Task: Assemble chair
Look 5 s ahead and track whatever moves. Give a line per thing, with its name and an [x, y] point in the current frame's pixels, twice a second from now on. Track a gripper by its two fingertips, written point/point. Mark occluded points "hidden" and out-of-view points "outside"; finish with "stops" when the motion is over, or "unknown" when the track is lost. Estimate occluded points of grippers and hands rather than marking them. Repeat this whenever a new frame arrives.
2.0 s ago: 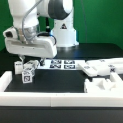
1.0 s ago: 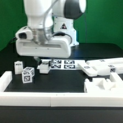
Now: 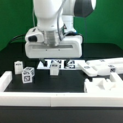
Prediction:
white chair leg: [55, 68] [55, 68] [55, 68] [54, 68] [55, 66] [62, 58] [65, 62] [89, 62] [113, 62] [120, 67] [116, 71]
gripper: [47, 66]/[63, 66] [49, 68]/[66, 68] [46, 67]/[63, 69] [45, 68]/[61, 70] [49, 69]/[57, 70] [58, 56]/[66, 56] [62, 57]/[70, 58] [80, 50]/[90, 49] [102, 54]/[114, 53] [115, 58]/outside [111, 63]/[121, 63]

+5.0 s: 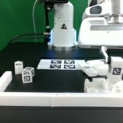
white chair leg: [116, 71] [117, 75] [119, 75] [120, 75] [119, 76] [116, 78] [115, 78] [115, 78] [115, 78] [116, 78] [116, 78]
white chair seat: [104, 87] [104, 87] [104, 87] [104, 87] [103, 87] [101, 87] [100, 87] [100, 87] [101, 87] [102, 87] [103, 87]
gripper: [111, 63]/[121, 63] [113, 66]/outside [116, 67]/outside [116, 66]/outside [115, 68]/outside [111, 71]/[122, 71] [104, 69]/outside [103, 72]/outside [106, 73]/outside [110, 74]/[120, 75] [110, 74]/[116, 76]

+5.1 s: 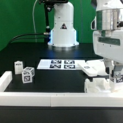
white chair leg: [116, 78] [117, 79] [118, 79] [117, 78] [117, 79] [118, 79] [118, 79] [119, 80] [118, 80] [117, 80] [118, 81]
gripper: [110, 73]/[115, 76] [108, 72]/outside [106, 72]/outside [111, 72]/outside [110, 74]/[119, 76] [113, 73]/[116, 76] [109, 71]/outside [108, 72]/outside [114, 73]/outside [116, 73]/[121, 76] [115, 72]/[122, 77]

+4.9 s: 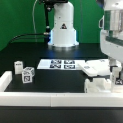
gripper: [117, 73]/[120, 76] [110, 71]/outside [108, 73]/outside [112, 73]/outside [115, 73]/[122, 76] [118, 73]/[120, 76] [114, 72]/outside [110, 74]/outside [113, 74]/outside [116, 74]/outside [119, 74]/[122, 77]

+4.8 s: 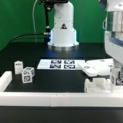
white chair leg: [118, 82] [118, 82] [118, 82] [118, 82] [118, 82] [118, 82] [114, 81] [112, 81] stops
white chair seat: [104, 87] [104, 87] [104, 87] [104, 87] [104, 87] [104, 87] [100, 86] [99, 87] stops
gripper: [119, 74]/[122, 77] [116, 73]/outside [107, 74]/outside [107, 74]/outside [112, 75]/[122, 77] [114, 74]/[117, 77] [112, 73]/[111, 76] [111, 70]/[110, 76] [104, 61]/[103, 67] [94, 60]/[95, 66] [73, 55]/[82, 60]

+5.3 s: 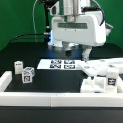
gripper: [70, 56]/[83, 59] [42, 59]/[61, 60] [37, 59]/[57, 59] [20, 58]/[40, 58] [17, 60]/[36, 59] [17, 59]/[35, 59] [12, 59]/[29, 59] [9, 64]/[27, 62] [8, 65]/[25, 63] [9, 66]/[23, 66] [14, 62]/[21, 61]

